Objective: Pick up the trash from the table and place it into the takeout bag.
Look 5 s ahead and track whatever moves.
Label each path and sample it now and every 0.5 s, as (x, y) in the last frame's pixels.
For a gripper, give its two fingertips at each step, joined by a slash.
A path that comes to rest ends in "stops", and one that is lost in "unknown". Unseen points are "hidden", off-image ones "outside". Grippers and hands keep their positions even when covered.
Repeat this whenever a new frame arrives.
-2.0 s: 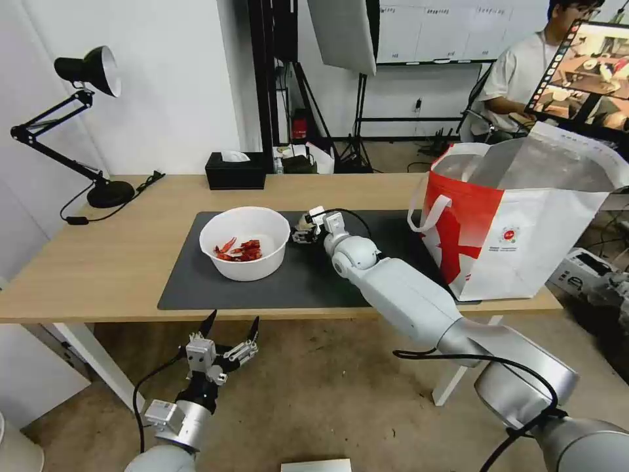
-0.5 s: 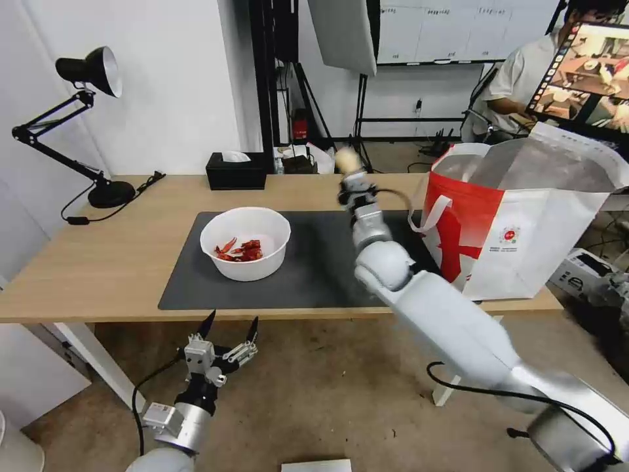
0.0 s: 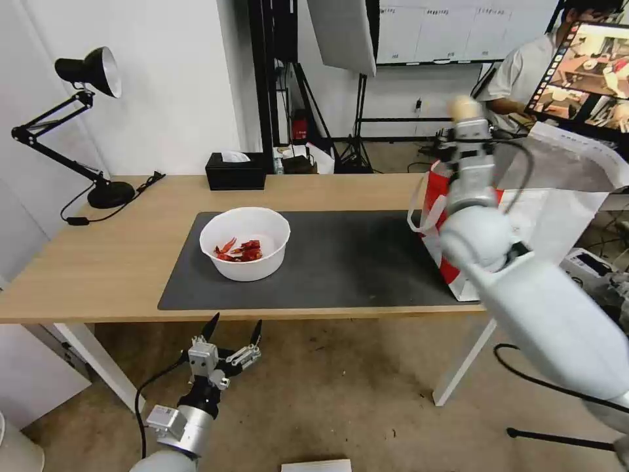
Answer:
beige round bun: (465, 111) (489, 133) hidden hidden hidden hidden hidden hidden hidden hidden hidden
robot's left gripper: (217, 316)/(261, 322) (220, 316)/(264, 322) (220, 315)/(264, 322) (219, 312)/(263, 319) (219, 312)/(263, 319) (214, 310)/(259, 316) (209, 313)/(255, 319) (214, 317)/(259, 323) (212, 316)/(258, 322) (212, 314)/(258, 320) (159, 265)/(206, 266)
robot's right gripper: (463, 114)/(460, 114) (498, 140)/(484, 142) (514, 141)/(469, 144) (515, 142)/(460, 147) (515, 145)/(459, 149) (426, 178)/(384, 182) (438, 268)/(395, 282) (439, 320)/(396, 328) stops

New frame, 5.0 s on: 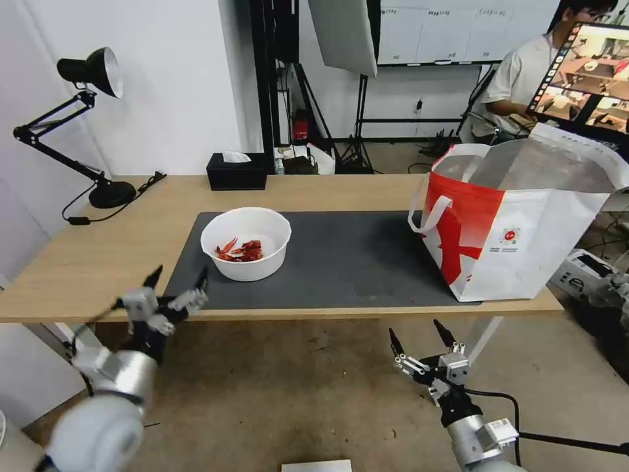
white bowl with red food scraps: (245, 243) (245, 243) (245, 243) (245, 243) (246, 243) (259, 234) (299, 189) (339, 143) (386, 107) (461, 109) (508, 126)
robot's left gripper: (159, 265)/(206, 266) (176, 247)/(212, 243) (185, 242)/(219, 236) (190, 239)/(224, 233) (204, 239)/(219, 236) (214, 233)/(215, 233) (199, 180)/(199, 180) (217, 145)/(217, 145) (341, 81)/(341, 80) (438, 75)/(438, 75) (463, 93)/(463, 94)

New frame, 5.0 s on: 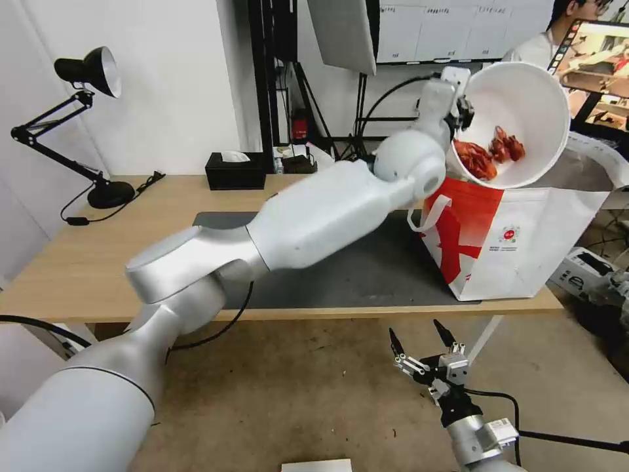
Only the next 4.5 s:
white bowl with red food scraps: (508, 126) (512, 157) (517, 181) (508, 192) hidden hidden hidden hidden hidden hidden
robot's left gripper: (463, 93)/(463, 94) (477, 129)/(477, 129) (475, 150)/(476, 150) (467, 163)/(468, 163) (460, 166)/(479, 173) (444, 124)/(494, 135) (311, 118)/(357, 129) (203, 161)/(249, 166) (155, 236)/(205, 237) (142, 322)/(191, 318)

